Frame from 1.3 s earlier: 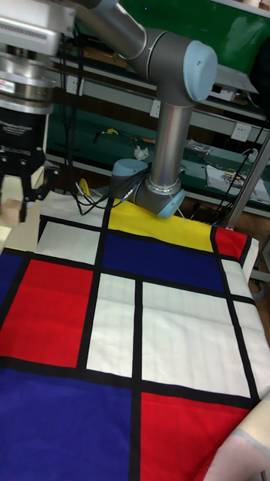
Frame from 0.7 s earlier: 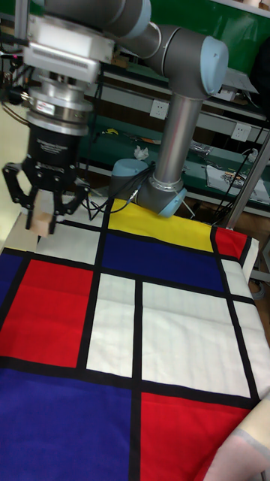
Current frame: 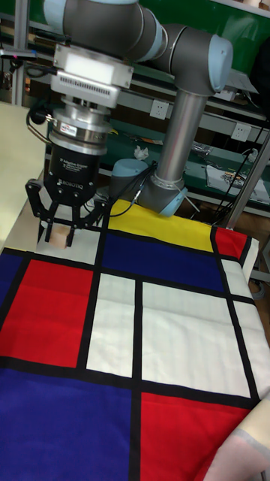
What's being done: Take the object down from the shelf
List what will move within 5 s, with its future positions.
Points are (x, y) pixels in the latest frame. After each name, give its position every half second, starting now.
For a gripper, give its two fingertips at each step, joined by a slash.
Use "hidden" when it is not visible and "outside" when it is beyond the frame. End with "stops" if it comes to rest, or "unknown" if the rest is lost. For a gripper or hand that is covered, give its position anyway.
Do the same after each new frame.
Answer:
small wooden block: (59, 237) (67, 238) (75, 240) (78, 240) (87, 257) (100, 277) (112, 298) (111, 300) (110, 302) (110, 315) (112, 335)
black two-finger gripper: (47, 241)/(69, 246) (55, 243)/(77, 246) (64, 245)/(85, 247) (66, 246)/(87, 248) (76, 263)/(97, 265) (88, 283)/(109, 286) (100, 304)/(121, 307) (100, 306)/(120, 309) (99, 309)/(119, 311) (99, 322)/(119, 324) (101, 343)/(120, 344)

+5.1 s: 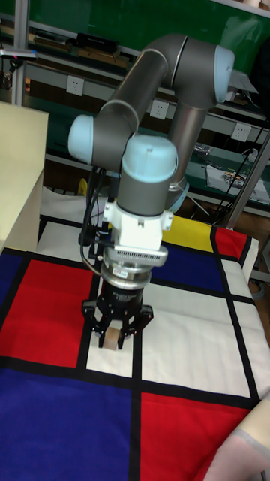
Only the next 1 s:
small wooden block: (112, 339) (112, 345) (113, 354)
black two-finger gripper: (101, 347)/(120, 348) (101, 354)/(121, 355) (102, 363)/(121, 363)

